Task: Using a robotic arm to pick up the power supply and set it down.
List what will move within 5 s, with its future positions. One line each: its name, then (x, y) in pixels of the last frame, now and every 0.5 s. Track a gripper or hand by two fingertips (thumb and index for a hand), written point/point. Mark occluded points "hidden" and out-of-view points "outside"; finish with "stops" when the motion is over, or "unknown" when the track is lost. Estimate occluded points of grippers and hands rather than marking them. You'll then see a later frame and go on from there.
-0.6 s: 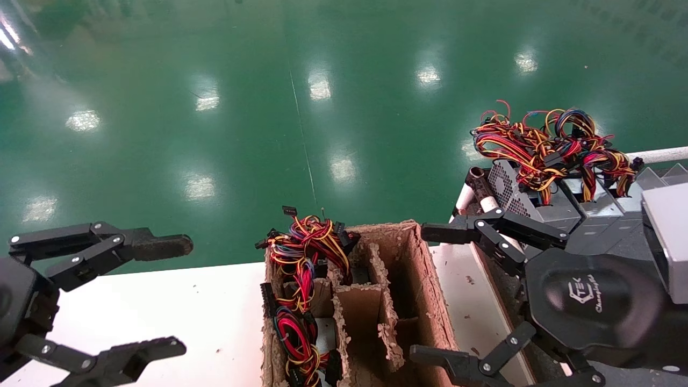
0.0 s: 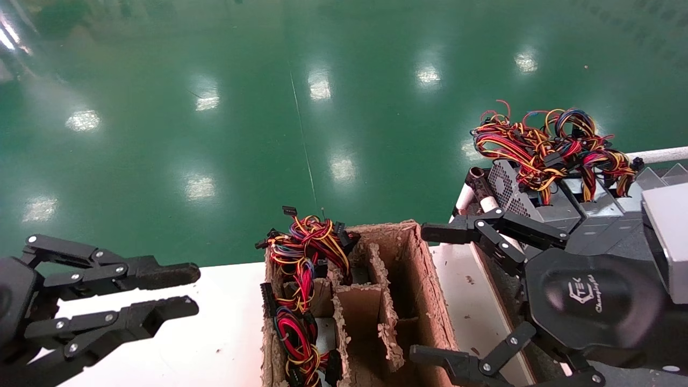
grey power supply with coloured cables: (310, 352) (310, 352) (310, 352) (310, 352) (310, 352) (309, 351) (308, 351) (332, 317) (431, 215) (563, 214) (613, 249)
human hand: outside outside outside outside outside outside outside outside outside (664, 84)/(678, 102) (575, 29)/(582, 44)
robot's left gripper: (154, 330)/(161, 282) (160, 310)/(161, 299) (159, 313)/(161, 296) (151, 337)/(160, 276) (129, 376)/(149, 253) outside/(141, 243) stops
robot's right gripper: (414, 352)/(420, 255) (391, 362)/(400, 279) outside/(352, 338) outside/(318, 354) outside/(302, 349) (284, 375)/(292, 354) (282, 354)/(285, 348) (302, 274)/(304, 270) (433, 142)/(434, 138) (590, 141)/(592, 137) (650, 187)/(652, 184)

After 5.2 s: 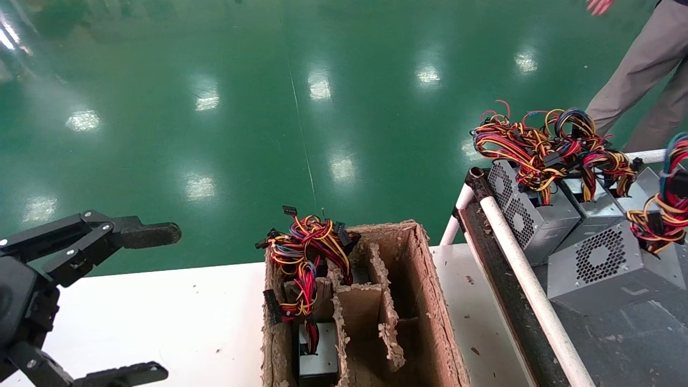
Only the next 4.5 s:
grey power supply with coloured cables: (620, 258) (607, 268) (577, 257) stops
human hand: (587, 2)/(589, 12) (650, 4)/(654, 13) outside outside outside outside outside outside outside outside
robot's right gripper: (661, 193)/(663, 190) (635, 212)/(636, 209) (585, 206)/(587, 203) (584, 203)/(587, 197) (591, 184)/(600, 168) (553, 201)/(568, 164) (507, 236)/(520, 182) (463, 279)/(472, 209) (422, 340)/(428, 247) (410, 362)/(416, 260)

